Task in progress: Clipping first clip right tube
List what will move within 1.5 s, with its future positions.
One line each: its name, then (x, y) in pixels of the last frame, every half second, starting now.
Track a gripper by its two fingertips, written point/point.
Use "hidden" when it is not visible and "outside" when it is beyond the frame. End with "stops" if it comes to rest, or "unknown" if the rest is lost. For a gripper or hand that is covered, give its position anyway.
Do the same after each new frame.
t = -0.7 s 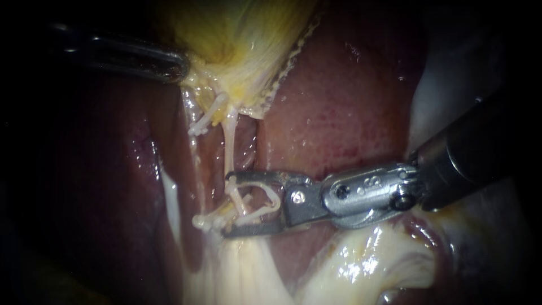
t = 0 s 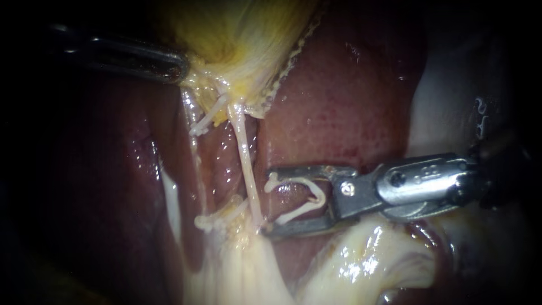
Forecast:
white surgical clip: (297, 198) (285, 184) (261, 201) (260, 211)
right gripper: (268, 173)/(263, 230) (261, 163)/(252, 213) (238, 185)/(231, 230) (232, 198)/(227, 241)

